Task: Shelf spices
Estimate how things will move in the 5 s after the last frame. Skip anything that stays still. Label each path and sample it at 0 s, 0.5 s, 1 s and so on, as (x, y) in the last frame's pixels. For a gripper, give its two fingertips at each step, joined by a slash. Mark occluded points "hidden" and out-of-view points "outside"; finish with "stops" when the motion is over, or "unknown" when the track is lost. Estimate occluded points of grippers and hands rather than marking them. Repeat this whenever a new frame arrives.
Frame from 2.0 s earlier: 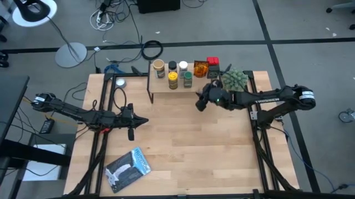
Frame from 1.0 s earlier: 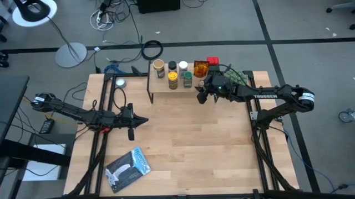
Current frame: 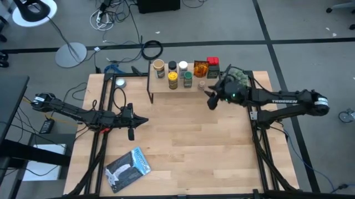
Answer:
robot's left gripper: (148, 120)/(148, 120) (148, 120)/(148, 120) (148, 120)/(148, 120) (148, 120)/(148, 120) (148, 120)/(148, 120) (148, 119)/(148, 119) (147, 118)/(147, 118) (140, 119)/(140, 119) (138, 116)/(138, 116) (139, 114)/(139, 114) (139, 113)/(139, 113)
robot's right gripper: (204, 91)/(208, 86) (202, 94)/(202, 94) (203, 88)/(203, 88) (203, 97)/(203, 97) (201, 124)/(201, 124) (207, 137)/(207, 137) (213, 127)/(213, 127) (216, 124)/(216, 124) (216, 126)/(216, 125) (216, 124)/(216, 124) (216, 120)/(216, 120)

